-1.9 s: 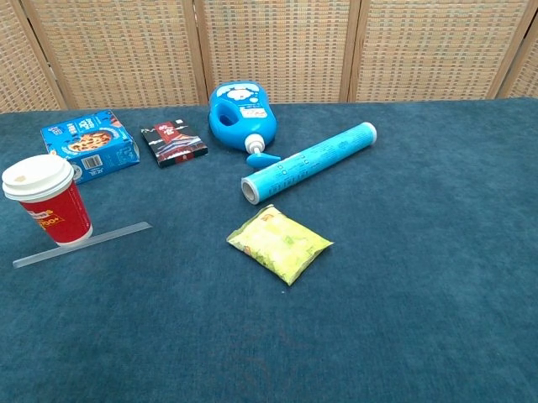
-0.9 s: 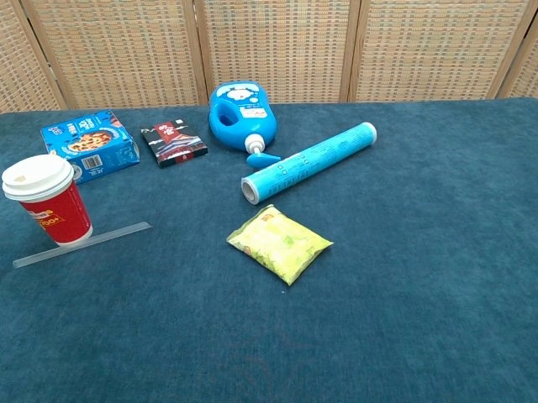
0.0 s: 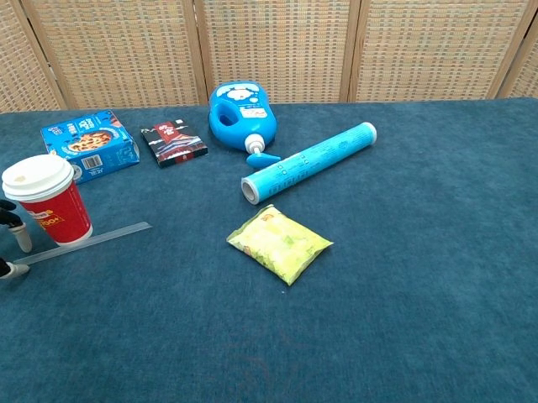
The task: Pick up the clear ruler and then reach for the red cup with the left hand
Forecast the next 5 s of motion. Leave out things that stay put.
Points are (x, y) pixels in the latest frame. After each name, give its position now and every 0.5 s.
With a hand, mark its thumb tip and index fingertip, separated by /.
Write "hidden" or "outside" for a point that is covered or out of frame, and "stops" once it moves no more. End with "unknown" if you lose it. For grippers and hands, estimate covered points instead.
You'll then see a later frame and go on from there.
clear plastic straw (ruler-like strip): (82, 244) (82, 244) (81, 242) (81, 241) (79, 242) (61, 227) (39, 176) (28, 113) (13, 96) (3, 123) (2, 154)
left five-fingered robot hand: (28, 269)/(28, 250) (30, 269)/(29, 254) (29, 267)/(25, 259) (28, 266)/(23, 258) (17, 260)/(14, 250) (2, 254)/(1, 243) outside outside outside outside outside

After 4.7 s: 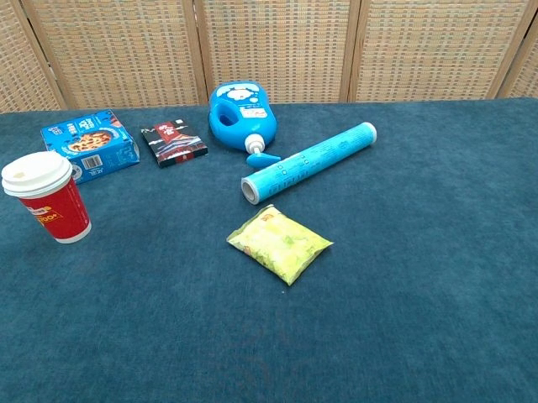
left five-fingered robot hand: outside outside outside outside outside outside (0, 94)/(0, 88) (0, 115)/(0, 110) (0, 128)/(2, 127) (0, 139)/(85, 109) outside

